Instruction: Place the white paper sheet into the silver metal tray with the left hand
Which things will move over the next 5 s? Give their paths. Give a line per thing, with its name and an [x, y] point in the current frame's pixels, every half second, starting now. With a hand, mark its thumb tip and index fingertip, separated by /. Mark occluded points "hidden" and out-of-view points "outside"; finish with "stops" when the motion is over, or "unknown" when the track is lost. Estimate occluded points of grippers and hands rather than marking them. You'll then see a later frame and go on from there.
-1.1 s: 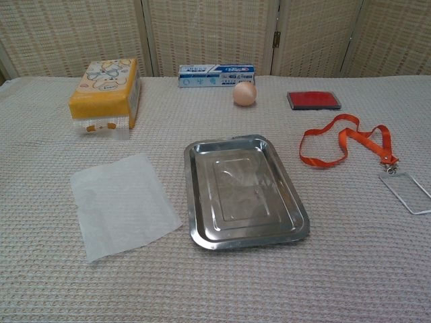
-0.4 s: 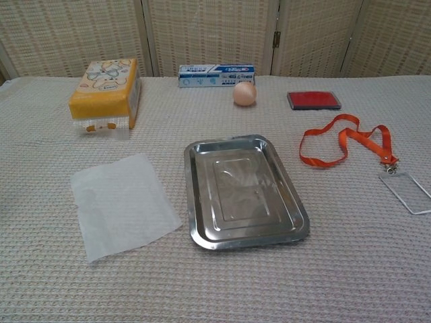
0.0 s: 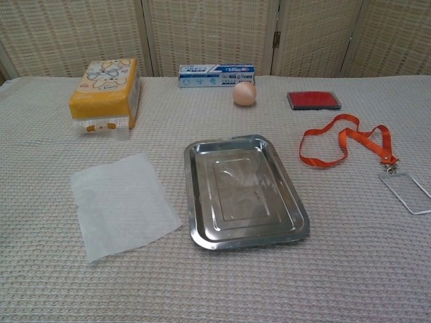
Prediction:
white paper sheet: [123, 205] [123, 205] [123, 205] [123, 205] [123, 205] [123, 204] [125, 199] [120, 185] [120, 162] [174, 175] [223, 192]
left robot hand: outside [0, 215]/[12, 184] [30, 218]/[52, 190] [54, 222]/[77, 195] [69, 224]/[90, 197] [89, 221]/[102, 200] [92, 215]/[94, 206] [86, 201]/[89, 192] [81, 181]/[84, 171] [132, 191]/[135, 181] [187, 202]/[188, 194]

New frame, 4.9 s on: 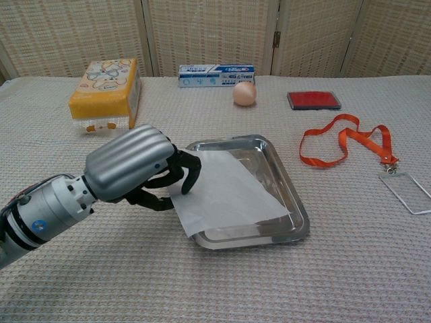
white paper sheet: [220, 191] [238, 198] [249, 192] [255, 192] [253, 196] [245, 189] [240, 188] [236, 190] stops
left robot hand: [182, 201]/[184, 193] [205, 206]/[206, 199] [217, 201]/[218, 194] [223, 201]/[224, 194] [223, 203]/[263, 151] [212, 192]/[256, 140] [205, 190]/[253, 139] [198, 186]/[251, 135] [194, 176]/[252, 124] [185, 172]/[241, 115] [103, 154]/[139, 73]

